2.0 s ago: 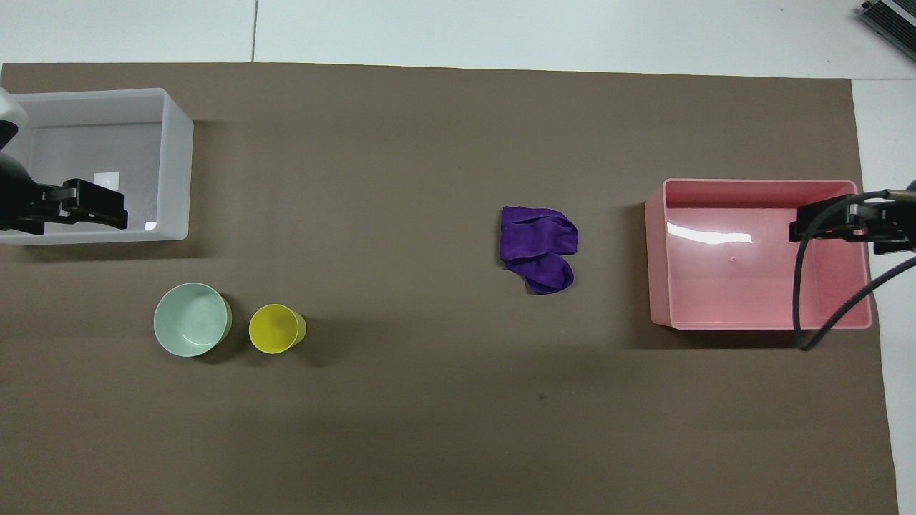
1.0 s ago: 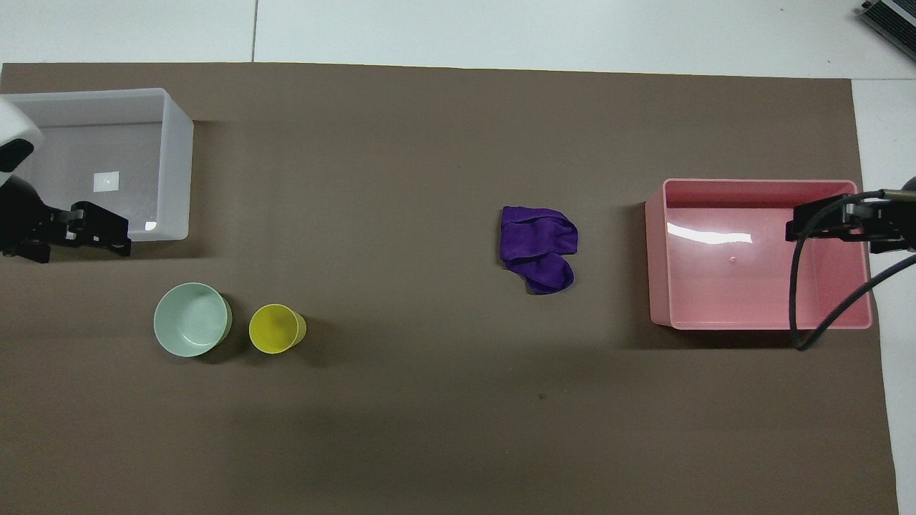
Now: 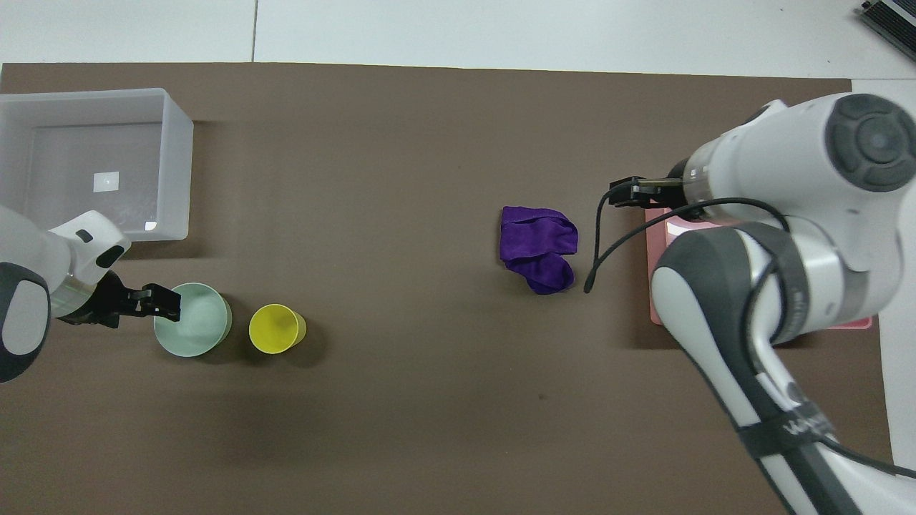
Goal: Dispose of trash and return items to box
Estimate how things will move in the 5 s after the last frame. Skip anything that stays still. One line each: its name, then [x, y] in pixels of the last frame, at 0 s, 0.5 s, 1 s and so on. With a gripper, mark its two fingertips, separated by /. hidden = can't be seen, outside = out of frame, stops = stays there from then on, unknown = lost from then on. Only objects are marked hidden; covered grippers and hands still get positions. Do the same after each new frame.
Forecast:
mint green bowl: [192, 319] [191, 317] [189, 312] [98, 277] [51, 193] [93, 179] [112, 183] stops
crumpled purple cloth: [538, 249] [538, 249] [538, 249] [542, 249] [572, 245] [700, 238] [782, 249] [744, 266] [736, 267] stops
robot's left gripper: [174, 313]/[118, 320] [188, 323]/[147, 330] [167, 317]/[165, 317] [76, 291]/[75, 292] [20, 205]/[19, 205] [68, 184]/[67, 185] [86, 191]/[85, 191] [89, 175]/[61, 181] [72, 167]/[19, 178] [184, 257]/[125, 268] [253, 316]/[199, 321]
robot's right gripper: [681, 204]/[619, 200] [583, 212]/[531, 211] [553, 224]/[512, 228] [544, 234]/[539, 235] [574, 228]/[568, 228] [705, 208]/[699, 208] [799, 223]/[792, 223] [752, 247]/[747, 247] [762, 236]/[719, 233] [753, 223]/[692, 215] [836, 228]/[759, 217]

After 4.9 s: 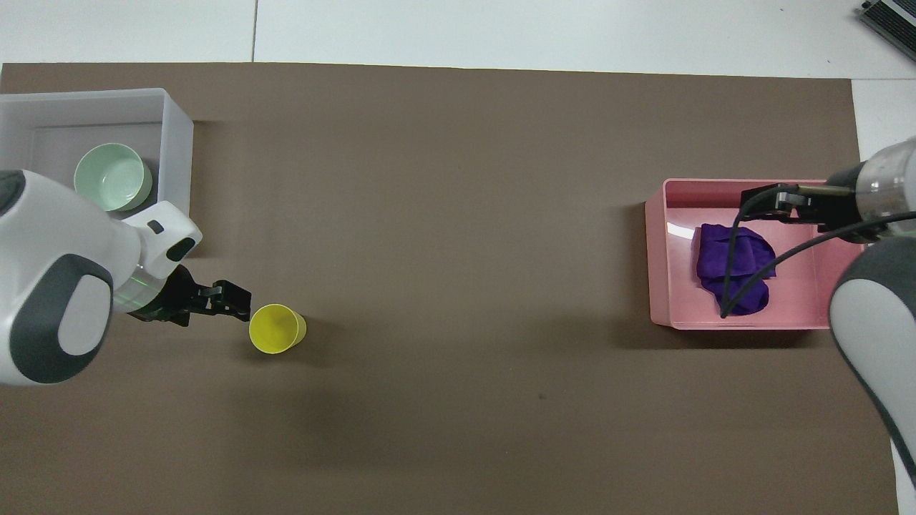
yellow cup: [276, 329] [276, 329] [272, 328] [182, 262] [77, 185] [85, 172] [95, 174] stops
robot's left gripper: [245, 312]/[189, 318] [264, 329]/[230, 332] [258, 329]/[254, 329] [162, 269]/[159, 270] [35, 185]/[33, 186] [75, 184]/[73, 185] [88, 172]/[62, 188] [55, 149]/[4, 175] [113, 204]/[35, 219] [119, 235]/[42, 250] [113, 254]/[36, 267]
robot's right gripper: [820, 224]/[746, 213] [900, 252]/[814, 242] [883, 256]/[798, 248] [883, 257]/[798, 249] [877, 262]/[793, 254] [884, 267]/[801, 258] stops

